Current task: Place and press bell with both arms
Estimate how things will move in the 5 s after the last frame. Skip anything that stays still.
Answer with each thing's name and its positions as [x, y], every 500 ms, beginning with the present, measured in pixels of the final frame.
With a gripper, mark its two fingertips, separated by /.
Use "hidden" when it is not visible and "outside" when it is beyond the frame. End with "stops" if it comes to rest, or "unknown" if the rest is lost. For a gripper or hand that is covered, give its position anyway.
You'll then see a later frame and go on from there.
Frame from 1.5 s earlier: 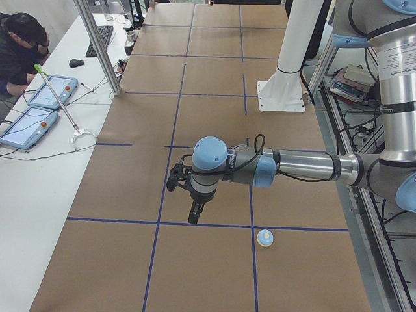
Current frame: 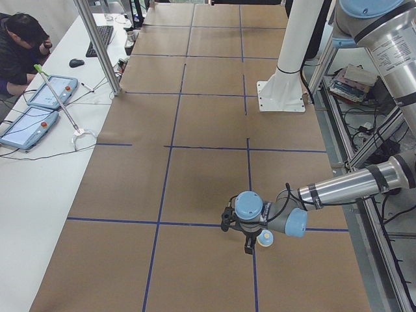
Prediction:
small blue bell: [265, 238] [265, 238] [265, 238] [264, 238] [254, 231] [229, 211] [210, 178] [192, 139] [183, 112] [186, 101] [189, 92]
robot's left gripper: [251, 248]/[255, 227] [256, 245]/[260, 225] [260, 247]/[264, 227] [262, 246]/[266, 230] [253, 239]/[257, 225] [220, 214]/[224, 201] [191, 181]/[194, 169] [179, 140]/[181, 129] [179, 108]/[179, 100] [184, 97]/[184, 90] [189, 97]/[189, 89]

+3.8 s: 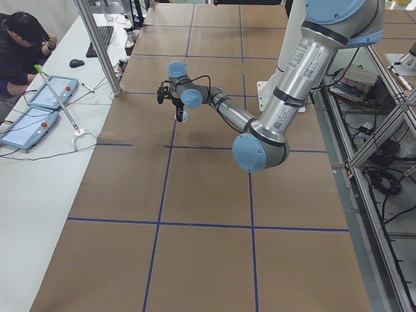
small blue bell: [182, 116] [185, 106] [188, 95] stops
robot's left gripper: [180, 119]/[181, 110] [180, 99]/[180, 92] [188, 97]/[188, 90] [187, 95]/[186, 85] [181, 93]/[182, 84] [177, 118]/[182, 106] [170, 150]/[177, 136] [175, 183]/[182, 165] [177, 188]/[183, 168] stops
robot's right gripper: [215, 10]/[214, 5] [215, 10]/[214, 5] [215, 10]/[214, 5] [215, 10]/[214, 4] [212, 10]/[211, 5] [202, 18]/[203, 13] [196, 38]/[198, 34] [197, 62]/[200, 56] [194, 84]/[197, 77] [187, 91]/[188, 87] [187, 90]/[187, 90]

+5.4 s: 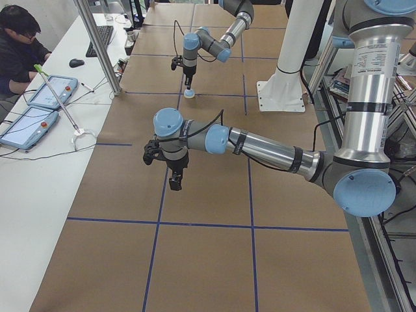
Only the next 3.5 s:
robot's left gripper: [179, 189]/[184, 169] [179, 189]/[185, 169] [182, 194]/[187, 173] [192, 206]/[196, 185] [198, 215]/[202, 193] [205, 222]/[208, 199] stops
robot's right gripper: [188, 91]/[188, 91] [183, 87]/[183, 86] [172, 72]/[174, 67] [174, 43]/[174, 36] [190, 16]/[188, 11] [204, 8]/[202, 3] [207, 8]/[205, 3] [208, 8]/[206, 3]

